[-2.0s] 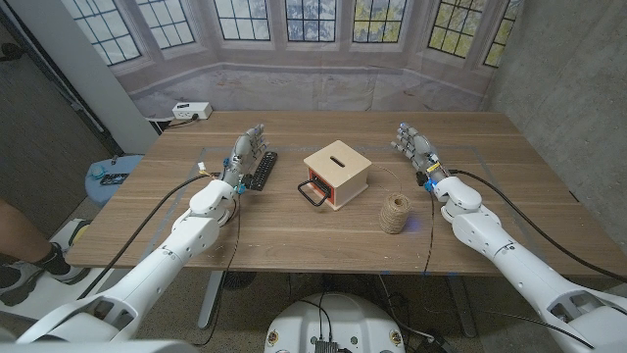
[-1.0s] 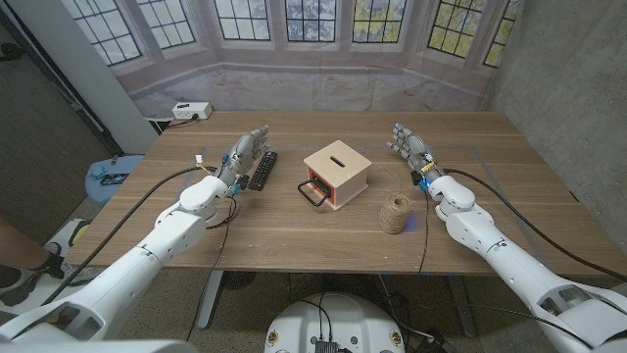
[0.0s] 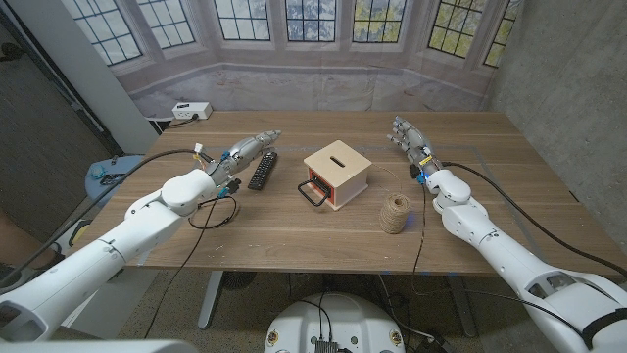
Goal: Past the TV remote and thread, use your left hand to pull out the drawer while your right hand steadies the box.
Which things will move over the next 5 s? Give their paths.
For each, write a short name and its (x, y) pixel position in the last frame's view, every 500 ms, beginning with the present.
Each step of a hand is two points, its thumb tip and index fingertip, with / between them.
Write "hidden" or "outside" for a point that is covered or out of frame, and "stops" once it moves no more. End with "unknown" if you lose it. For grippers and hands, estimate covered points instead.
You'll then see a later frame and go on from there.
left robot hand: (274, 148)/(281, 132) (279, 154)/(286, 141) (284, 155)/(291, 147) (288, 156)/(294, 149) (293, 162)/(299, 156) (293, 165)/(299, 161) (298, 168)/(303, 165) (302, 172)/(306, 170) (304, 176)/(307, 174) (305, 179)/(307, 176) (306, 181)/(306, 178)
right robot hand: (388, 136)/(396, 119) (390, 135)/(398, 117) (394, 134)/(402, 116) (397, 132)/(406, 113) (401, 126)/(409, 108) (401, 126)/(409, 107) (403, 126)/(410, 107) (405, 128)/(412, 109) (407, 130)/(414, 111) (410, 131)/(417, 112) (412, 132)/(420, 113)

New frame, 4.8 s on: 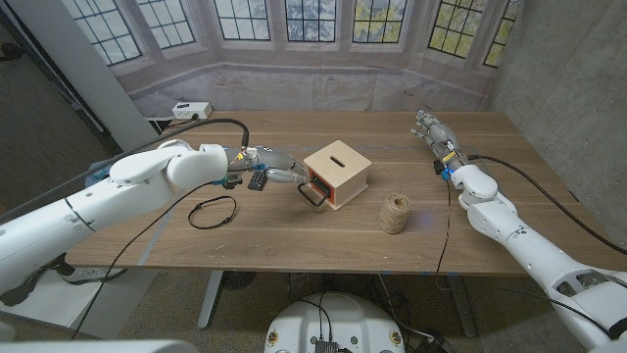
left robot hand: (306, 180)/(307, 177) (306, 182)/(306, 179) (308, 183)/(306, 181) (312, 184)/(308, 183) (315, 186)/(311, 186) (316, 189)/(314, 189) (317, 192)/(317, 194) (317, 193)/(318, 197) (317, 193)/(319, 198) stops
right robot hand: (411, 131)/(419, 113) (413, 132)/(421, 113) (414, 133)/(422, 114) (416, 133)/(424, 115) (418, 134)/(426, 116) (421, 134)/(429, 116) (421, 133)/(428, 115) (416, 131)/(422, 113) (409, 130)/(414, 111) (401, 129)/(405, 110) (395, 131)/(396, 111)

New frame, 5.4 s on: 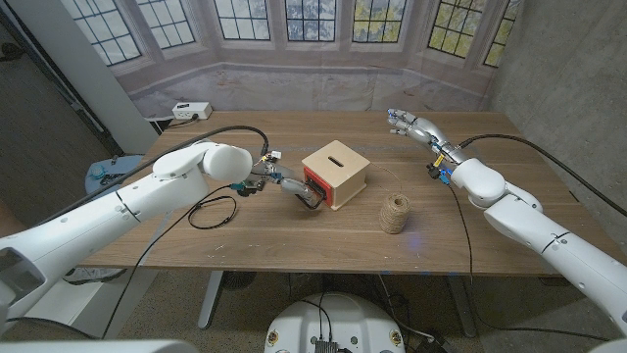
right robot hand: (391, 131)/(389, 112) (386, 130)/(383, 111) (384, 130)/(380, 111) (382, 130)/(378, 112) (377, 131)/(373, 114) (369, 133)/(363, 119) (361, 135)/(353, 124) (354, 140)/(347, 128) (348, 146)/(341, 134) (339, 151)/(336, 139) (331, 157)/(330, 145)

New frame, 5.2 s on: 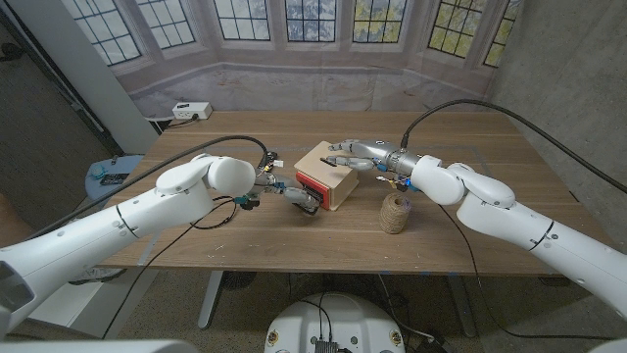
right robot hand: (327, 159)/(328, 147) (324, 165)/(325, 156) (322, 167)/(324, 159) (321, 167)/(324, 160) (321, 168)/(324, 161) (320, 167)/(323, 161) (319, 165)/(324, 160) (321, 164)/(325, 159) (322, 161)/(326, 157) (324, 157)/(329, 154) (325, 154)/(331, 151)

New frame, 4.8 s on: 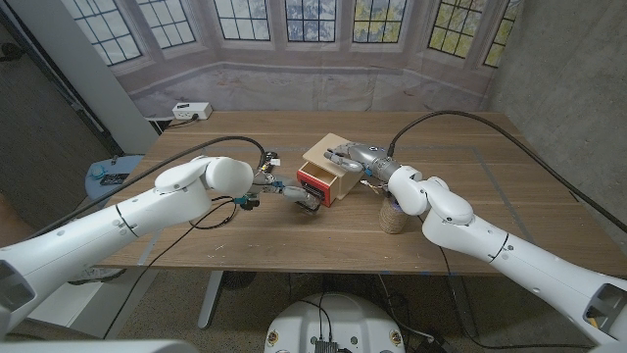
red-fronted drawer with black handle: (323, 179) (322, 179) (321, 180) (319, 181) (316, 182) (314, 183) stops
left robot hand: (311, 199)/(315, 203) (310, 198)/(315, 203) (307, 198)/(312, 203) (304, 197)/(310, 203) (301, 199)/(306, 205) (299, 200)/(303, 207) (297, 200)/(302, 208) (294, 199)/(299, 208) (292, 197)/(299, 208) (292, 199)/(298, 210) (289, 201)/(295, 214)
right robot hand: (324, 155)/(330, 152) (326, 152)/(332, 149) (328, 150)/(333, 148) (329, 148)/(334, 146) (329, 147)/(335, 145) stops

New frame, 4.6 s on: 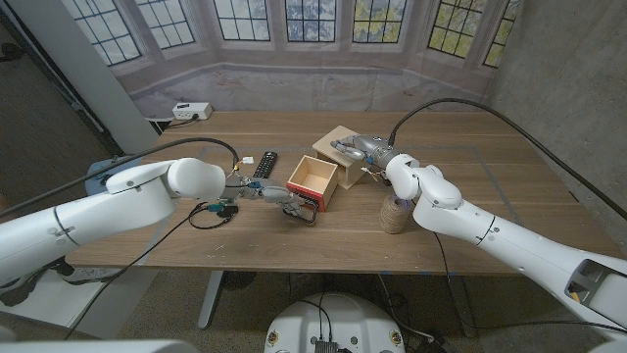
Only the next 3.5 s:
left robot hand: (292, 199)/(298, 211) (288, 202)/(295, 215) (289, 198)/(297, 208) (289, 193)/(299, 201) (290, 189)/(302, 194) (290, 185)/(301, 189) (290, 182)/(299, 185) (288, 180)/(298, 182)
right robot hand: (331, 143)/(337, 142) (332, 143)/(337, 142) (331, 143)/(336, 142) (330, 143)/(335, 142) (329, 143)/(334, 141) (328, 136)/(332, 136) (327, 129)/(332, 131) (329, 126)/(334, 127)

